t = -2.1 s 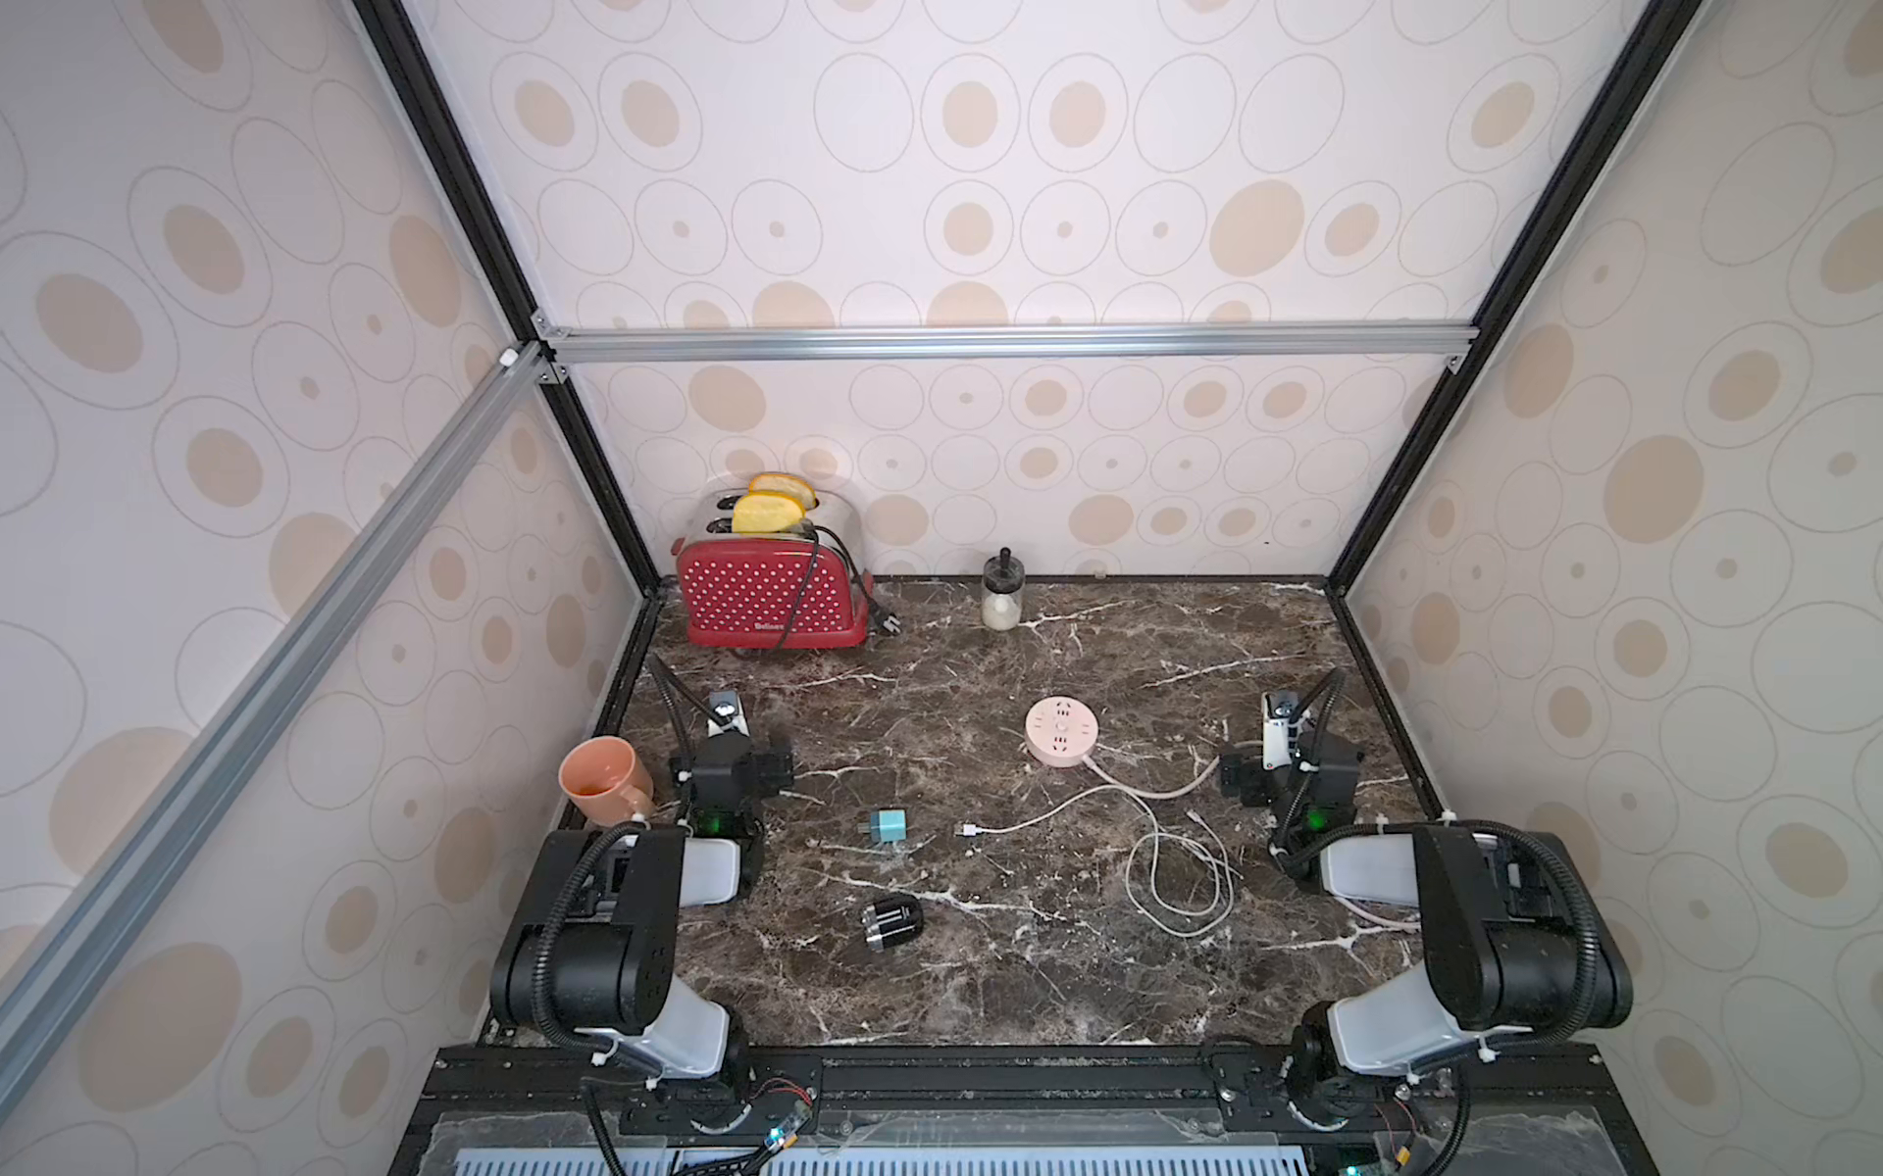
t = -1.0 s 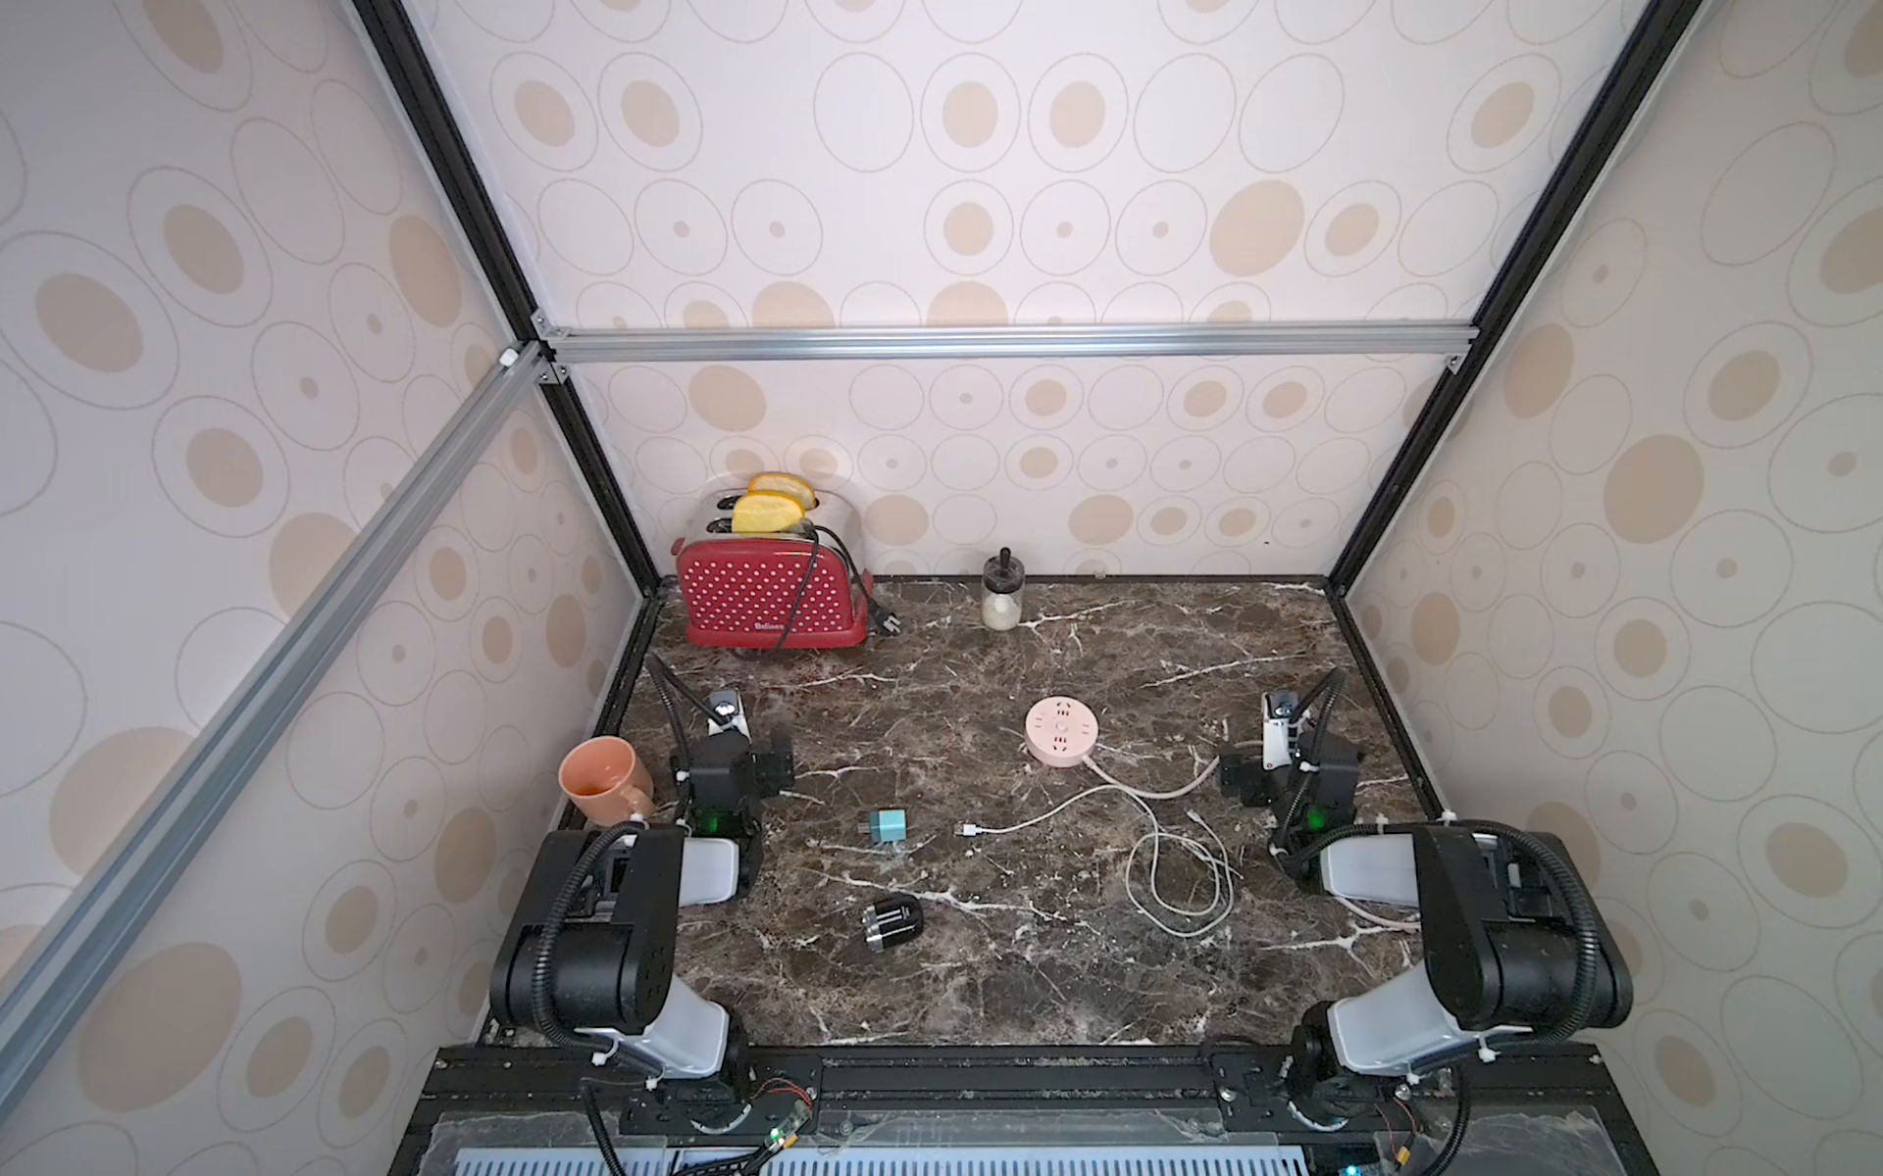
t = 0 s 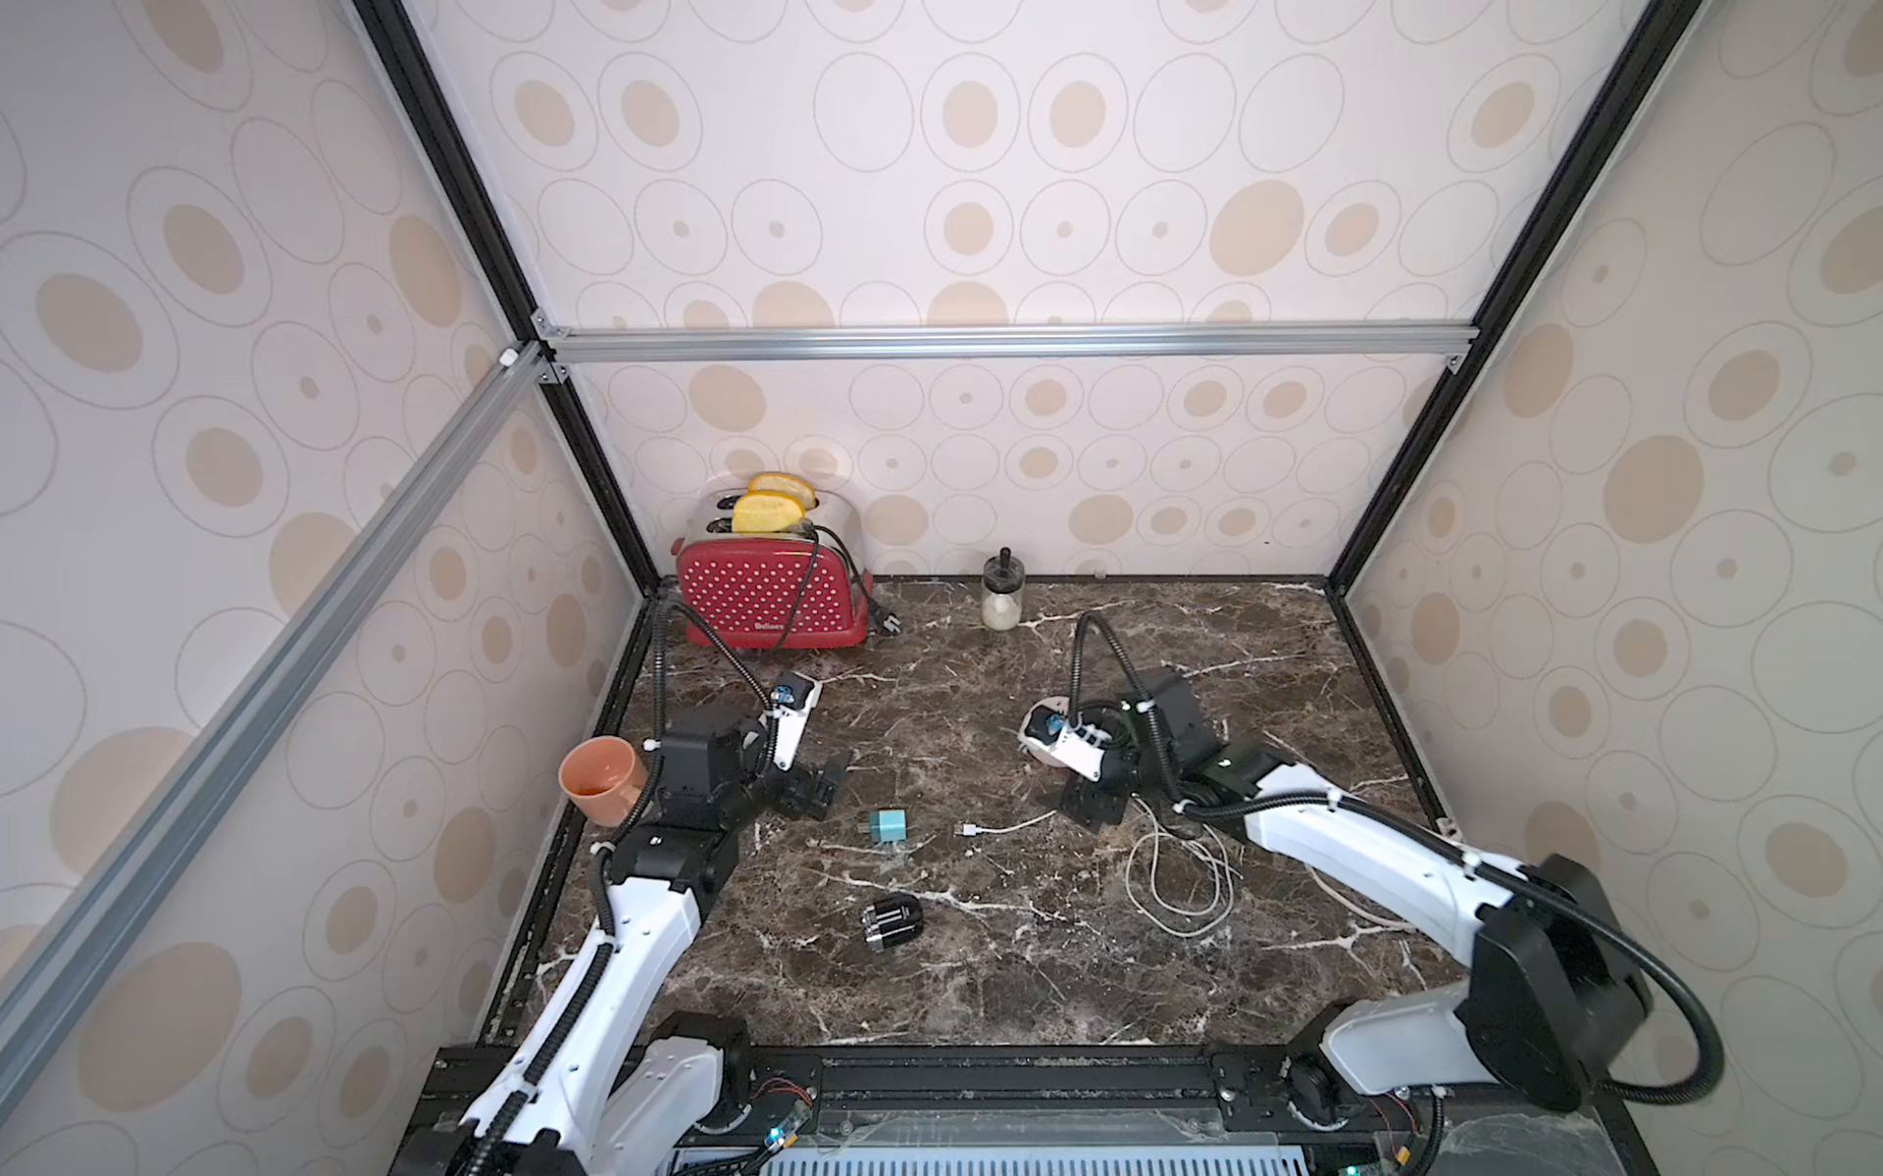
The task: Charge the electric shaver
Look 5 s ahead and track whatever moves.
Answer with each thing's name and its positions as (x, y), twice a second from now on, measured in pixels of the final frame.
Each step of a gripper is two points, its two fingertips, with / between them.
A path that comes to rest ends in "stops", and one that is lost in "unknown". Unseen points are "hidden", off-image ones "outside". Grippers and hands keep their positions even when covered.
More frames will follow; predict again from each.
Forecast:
left gripper: (800, 788)/(842, 782) (800, 811)/(838, 794) (800, 834)/(834, 807) (800, 844)/(833, 811) (805, 851)/(837, 819) (811, 864)/(842, 831) (839, 865)/(868, 832) (883, 860)/(912, 826) (927, 856)/(956, 820) stops
right gripper: (1077, 823)/(1062, 791) (1043, 832)/(1032, 801) (1008, 840)/(1001, 810) (993, 845)/(987, 816) (990, 847)/(986, 819) (997, 850)/(994, 822) (1009, 852)/(1006, 823) (1020, 851)/(1017, 821) (1030, 850)/(1027, 820) (1018, 847)/(1018, 820) (1003, 847)/(1003, 820)

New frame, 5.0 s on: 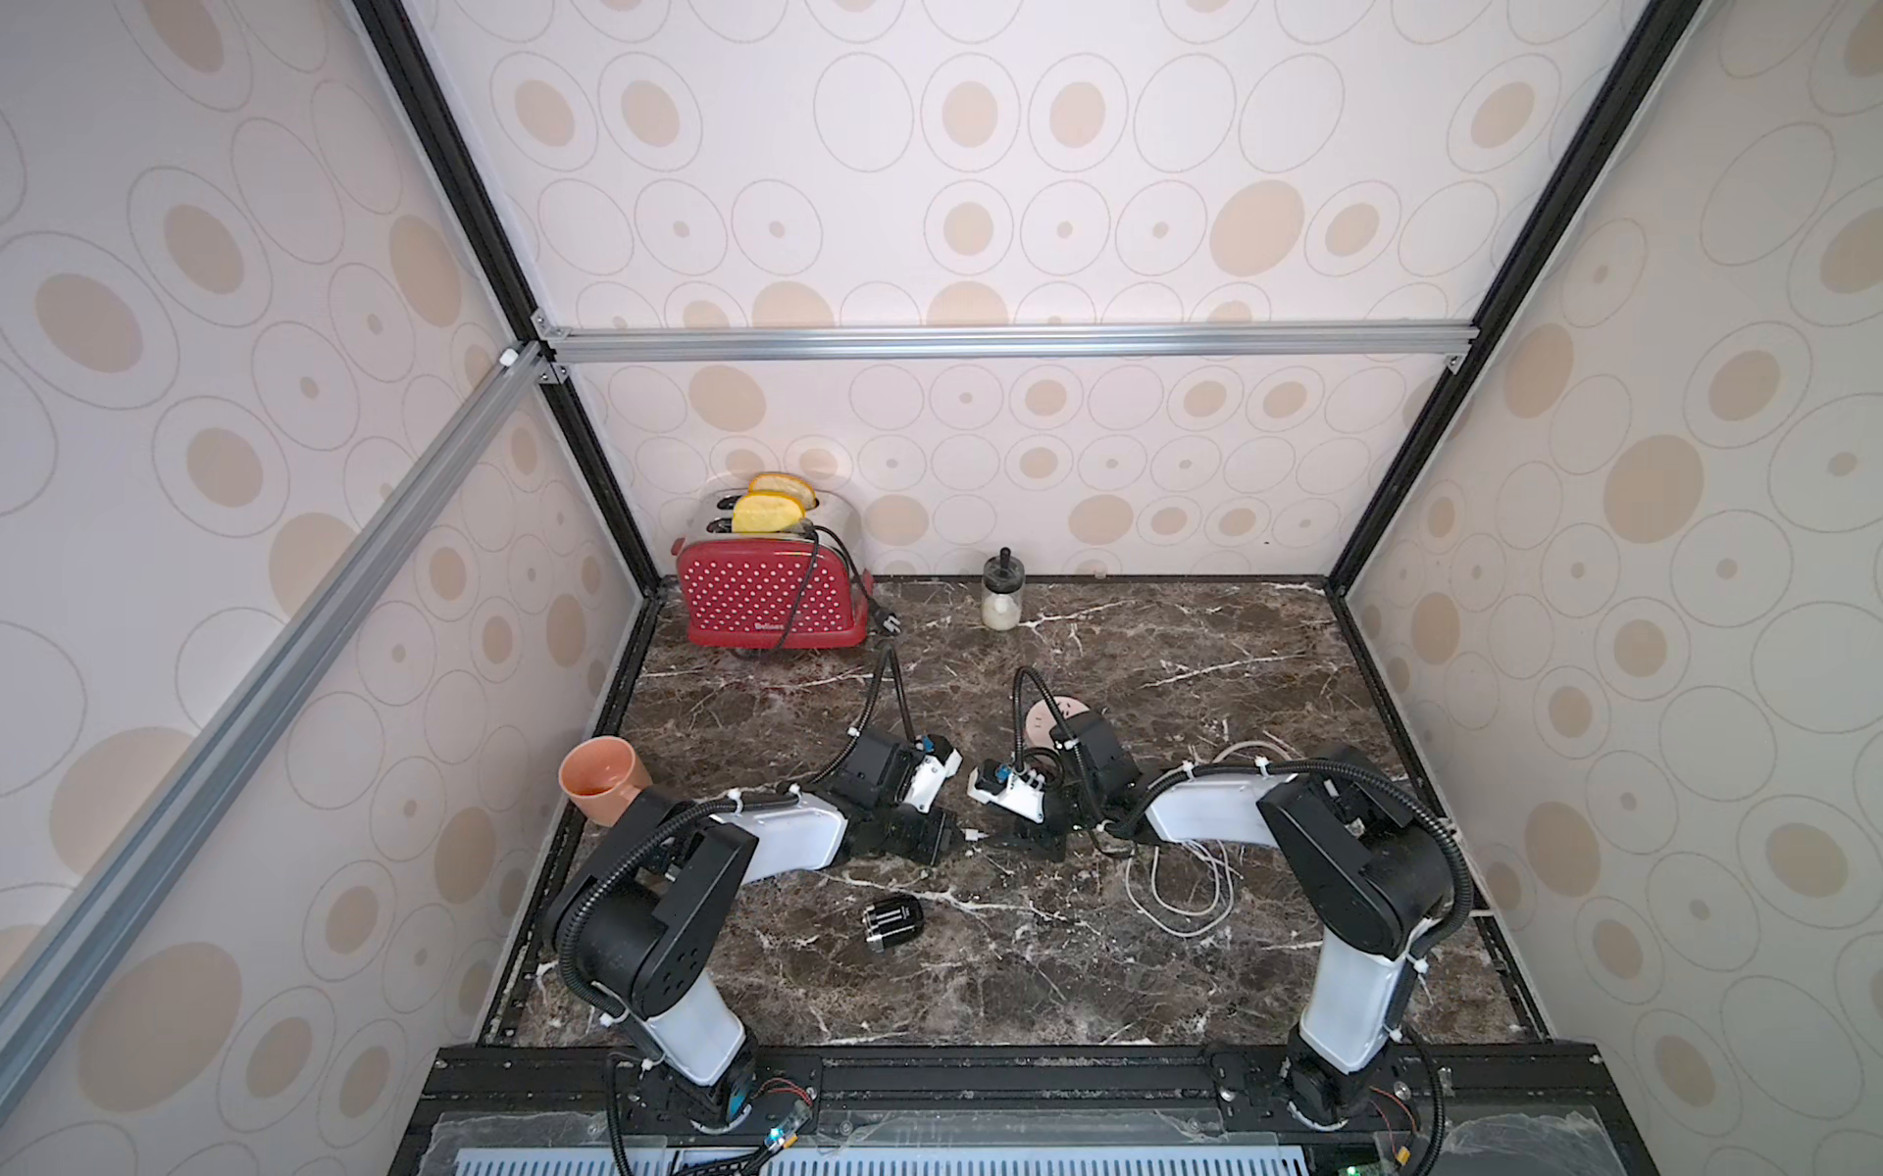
left gripper: (936, 864)/(959, 835) (931, 853)/(955, 825) (937, 854)/(960, 827) (937, 847)/(960, 820) (932, 844)/(955, 817) (932, 857)/(955, 830) (935, 857)/(957, 831) (937, 856)/(958, 830) (938, 856)/(959, 829) (934, 838)/(959, 808) (901, 806)/(932, 768)

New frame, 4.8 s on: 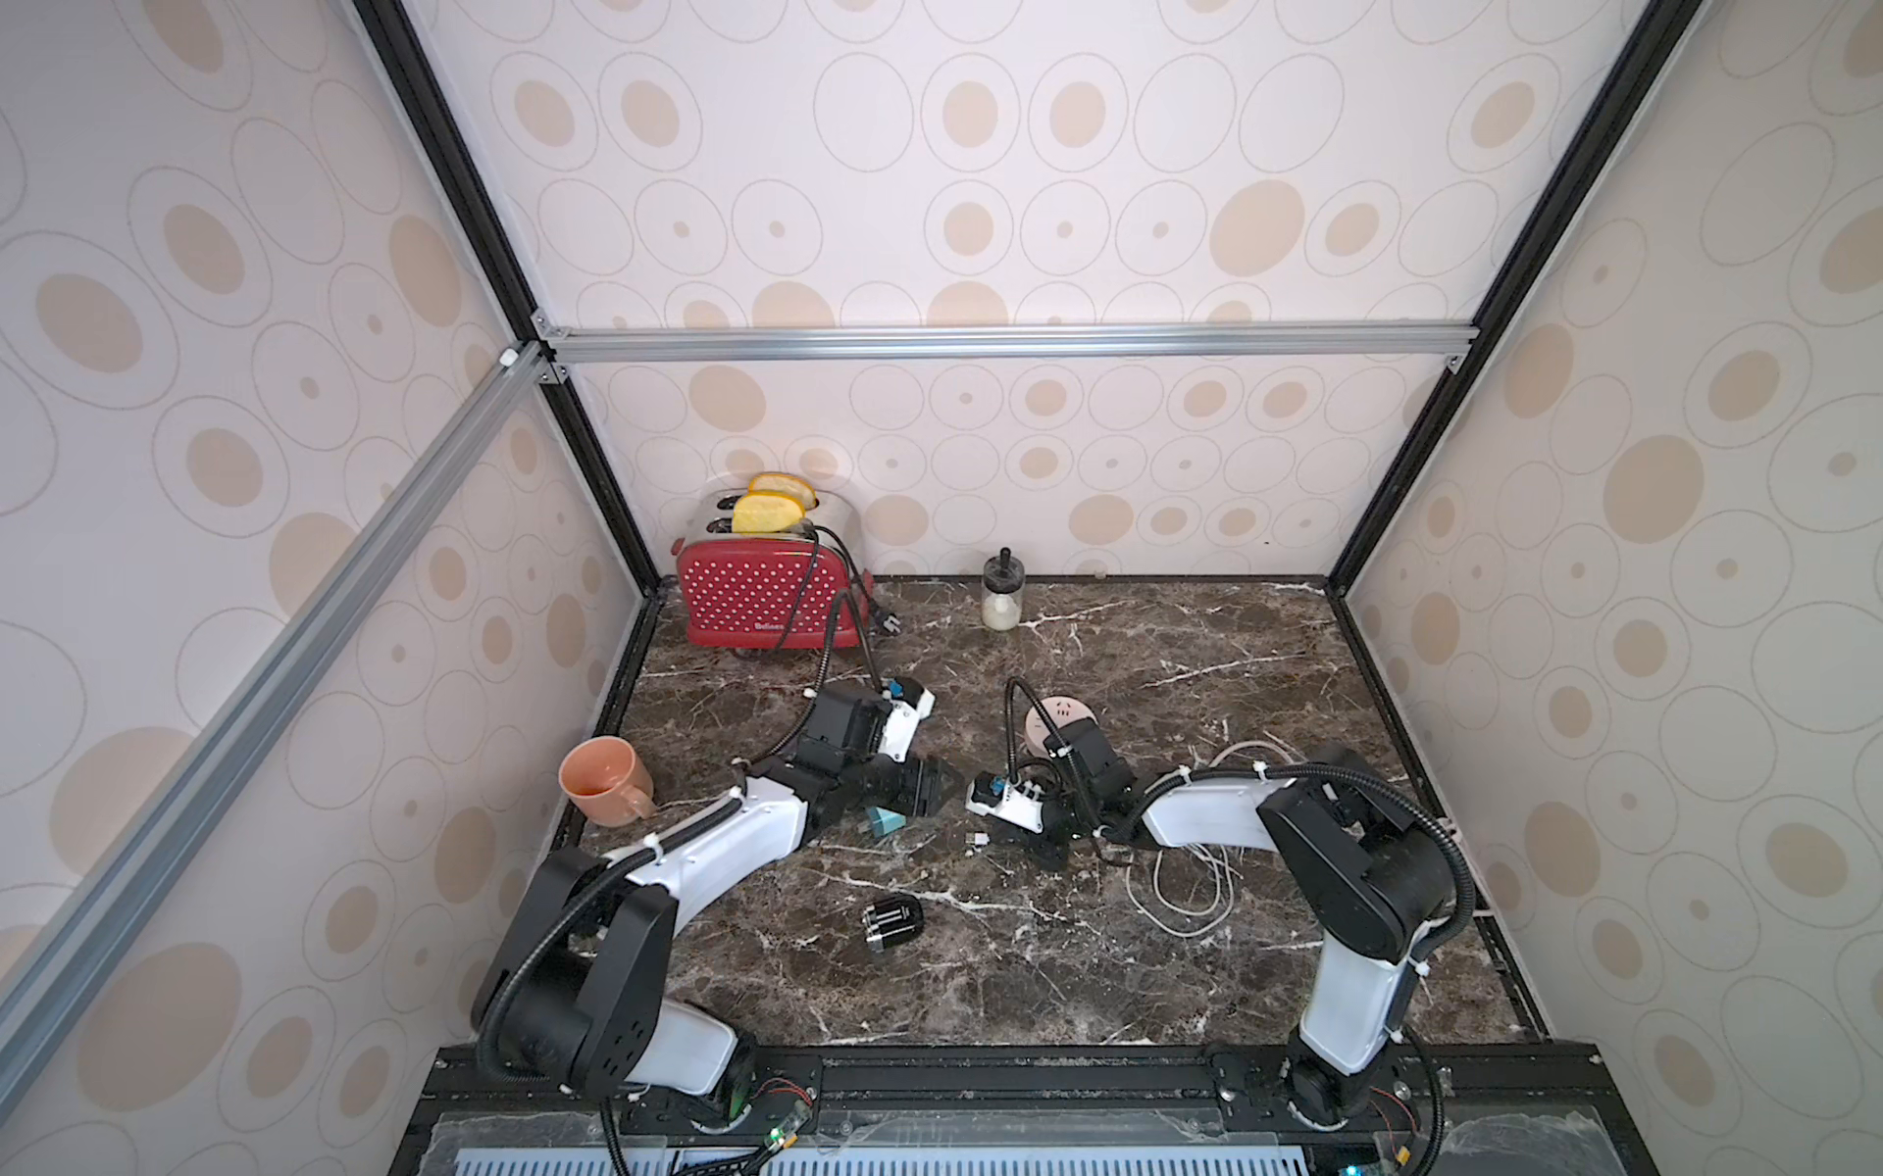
teal charger adapter: (889, 820) (889, 819) (889, 817) (889, 815) (890, 814) (899, 804) (928, 800) (966, 811) stops
left gripper: (927, 811)/(959, 776) (876, 824)/(901, 782) (861, 854)/(877, 808) (872, 849)/(879, 806) (884, 838)/(883, 806) (896, 820)/(891, 795) (923, 815)/(921, 790) (957, 823)/(960, 800) stops
right gripper: (989, 844)/(989, 832) (1000, 833)/(1000, 821) (1005, 819)/(1005, 807) stops

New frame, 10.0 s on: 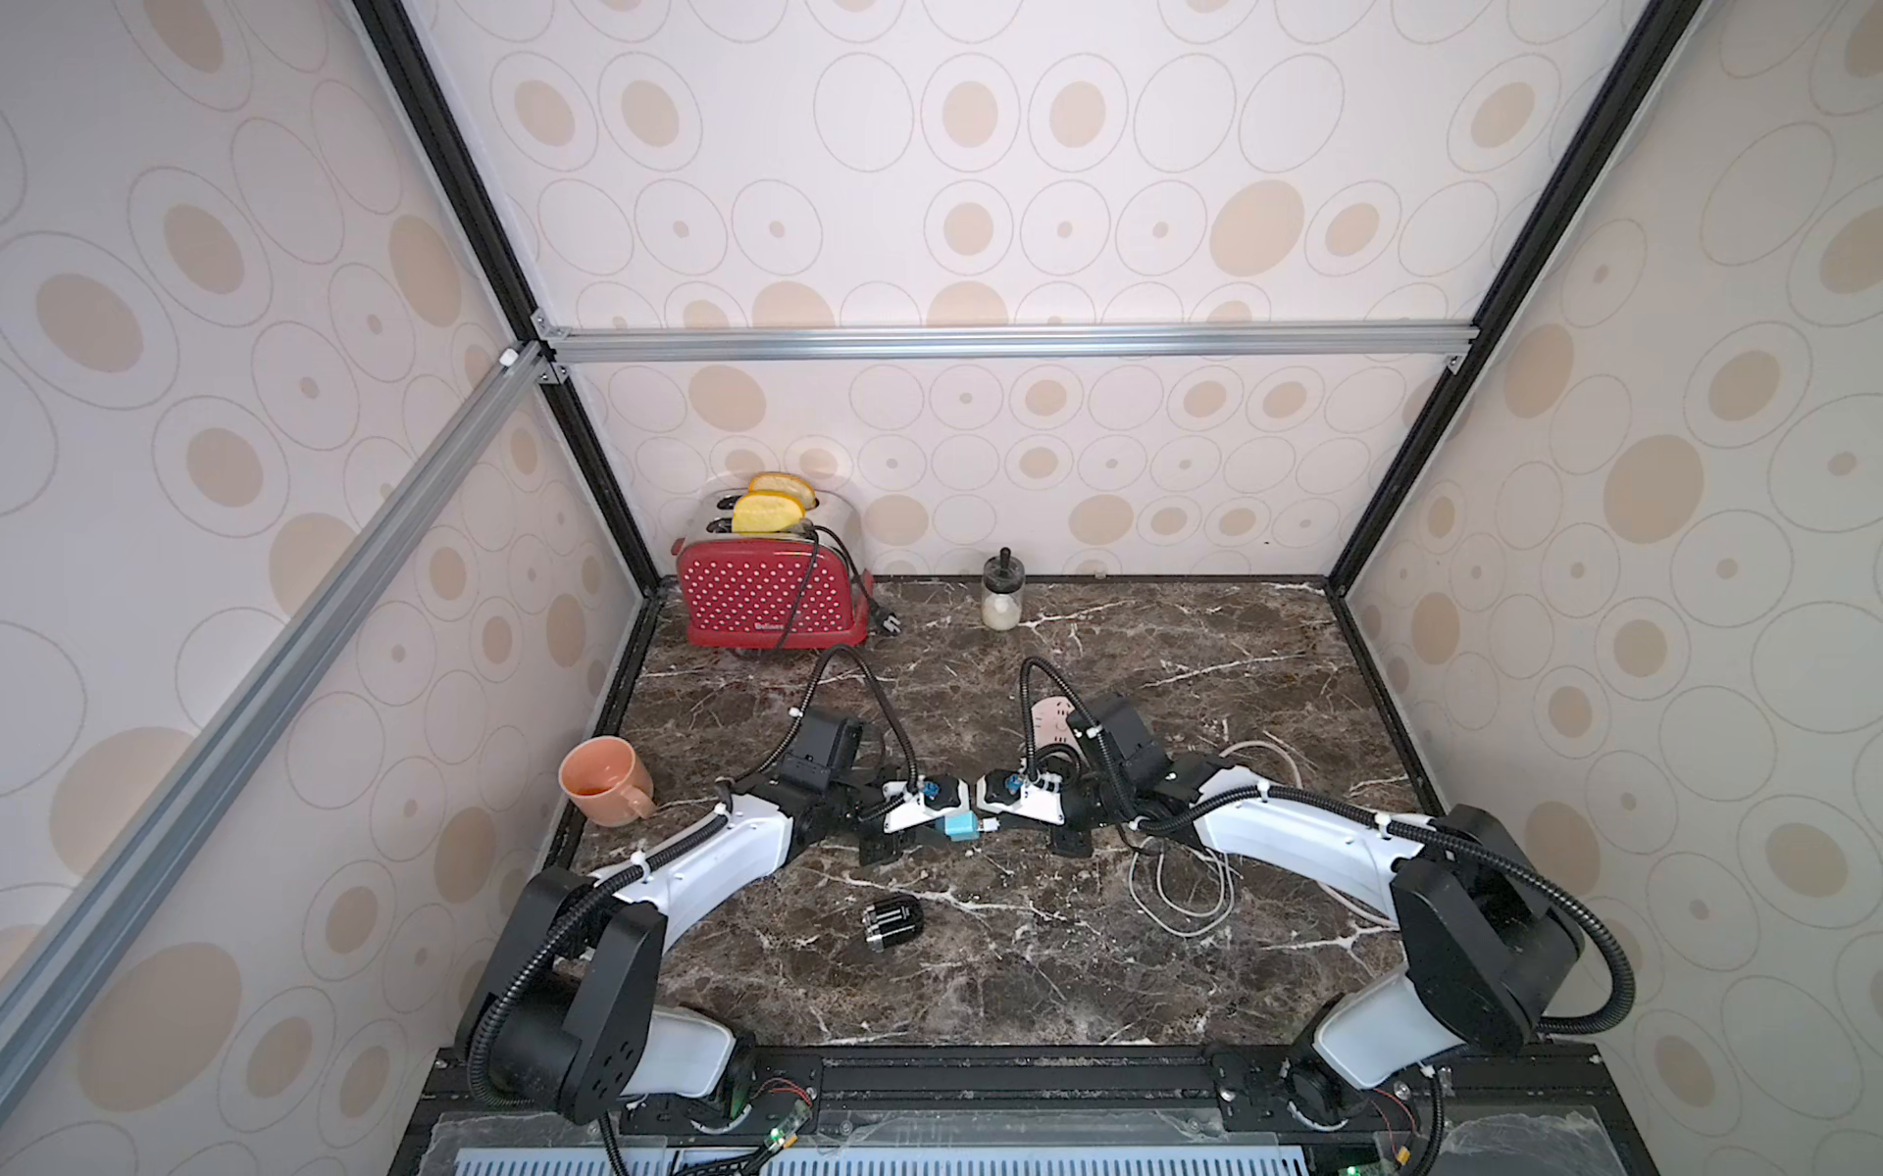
teal charger adapter: (959, 823) (962, 815) (965, 803) (965, 800) (965, 791) (965, 776) stops
white USB cable: (1165, 867) (1165, 867) (1165, 864) (1165, 864) (1165, 858) (1164, 854) (1148, 833) (1139, 822) stops
left gripper: (950, 835)/(950, 811) (953, 827)/(953, 803) (959, 814)/(956, 791) (959, 811)/(956, 788) (962, 803)/(956, 782) (962, 791)/(956, 770) stops
right gripper: (997, 829)/(997, 817) (995, 821)/(995, 809) (997, 808)/(997, 797) (1000, 808)/(1000, 794) (1012, 797)/(1003, 776) (994, 805)/(997, 778) (982, 793)/(985, 769) (976, 782)/(981, 764) stops

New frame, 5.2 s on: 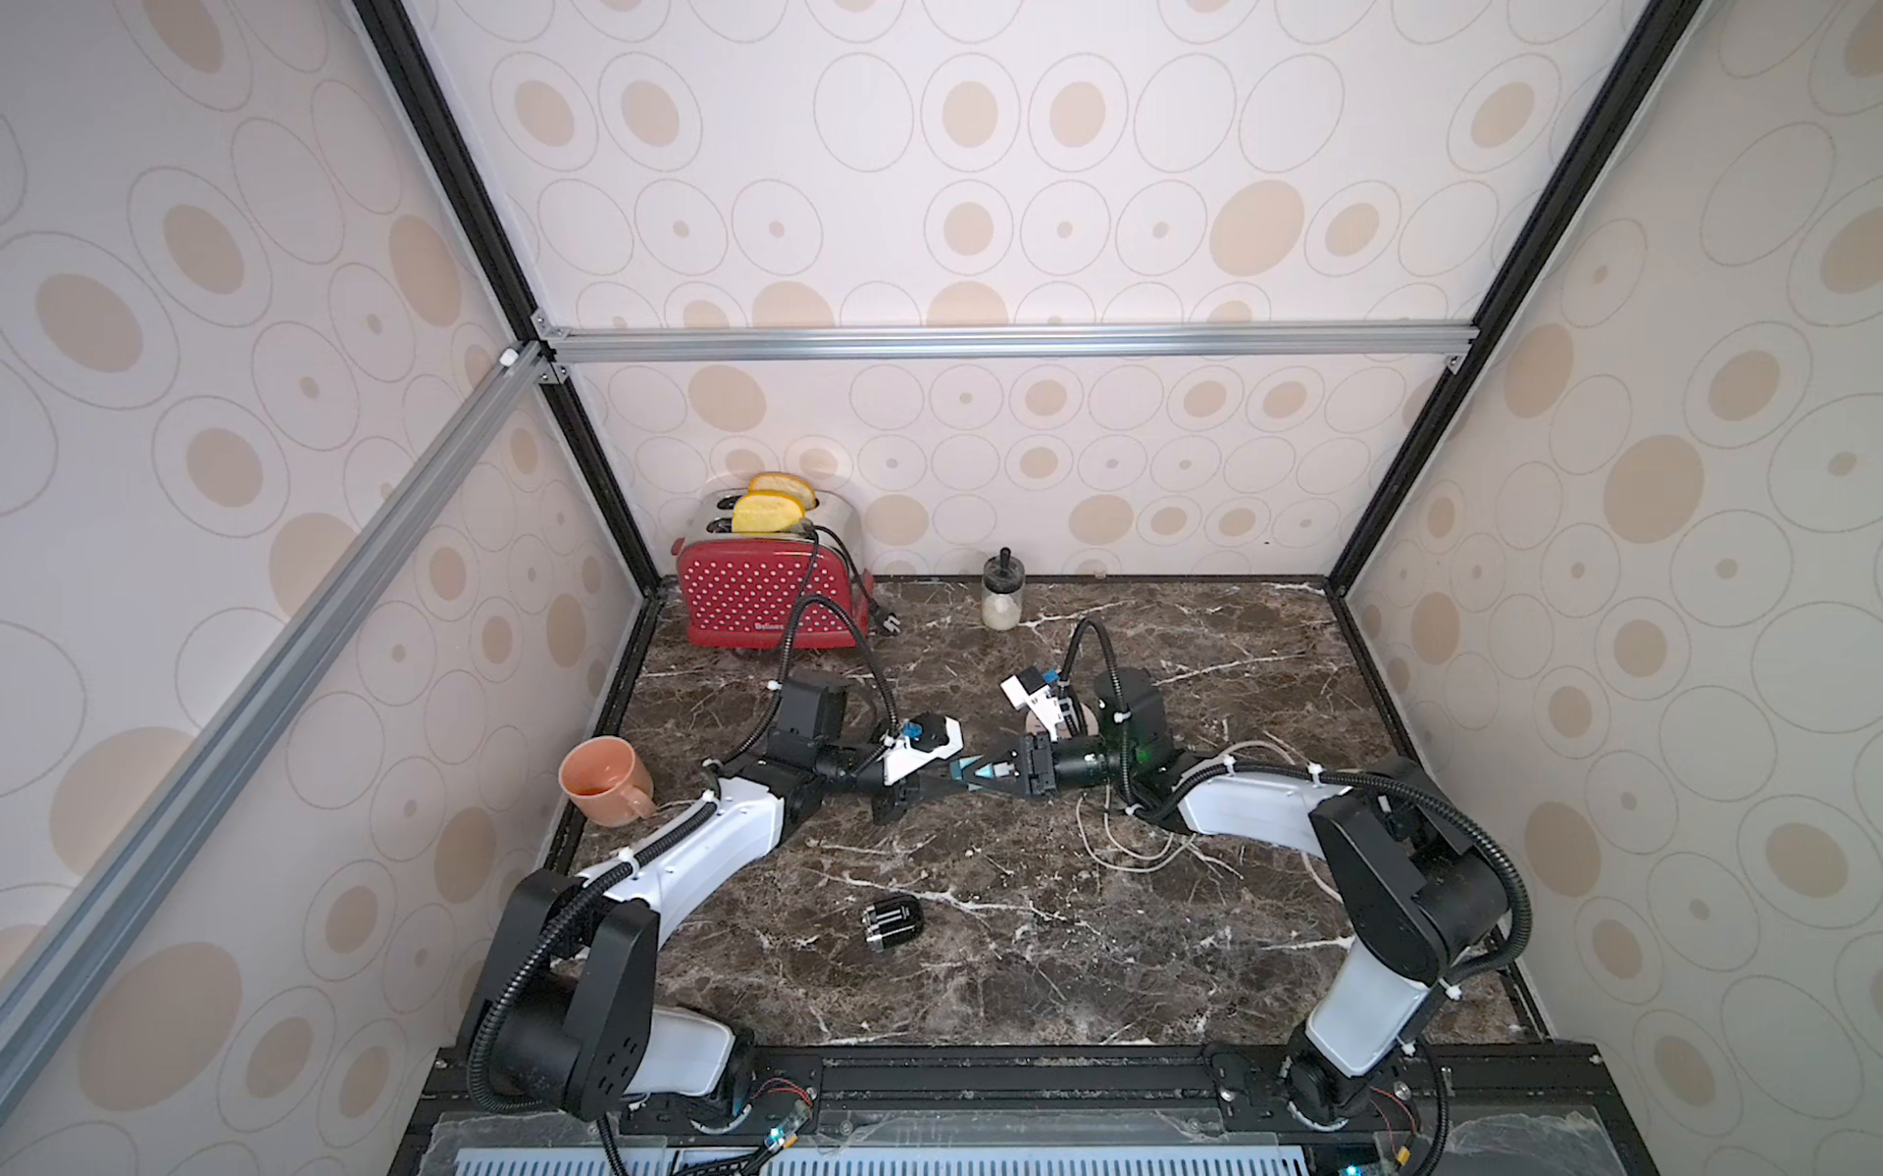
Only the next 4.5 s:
teal charger adapter: (965, 770) (1000, 747) (1014, 752) (1059, 722) (1084, 720) (1079, 725) (1070, 727) stops
left gripper: (956, 797)/(956, 761) (950, 814)/(945, 776) (937, 836)/(936, 793) (925, 830)/(946, 799) (921, 829)/(945, 800) (915, 829)/(943, 800) (906, 829)/(941, 800) stops
right gripper: (968, 779)/(971, 761) (1000, 756)/(1003, 738) (1017, 764)/(1014, 743) (1062, 734)/(1051, 718) (1095, 721)/(1070, 723) (1094, 723)/(1063, 727) (1085, 724)/(1052, 730) stops

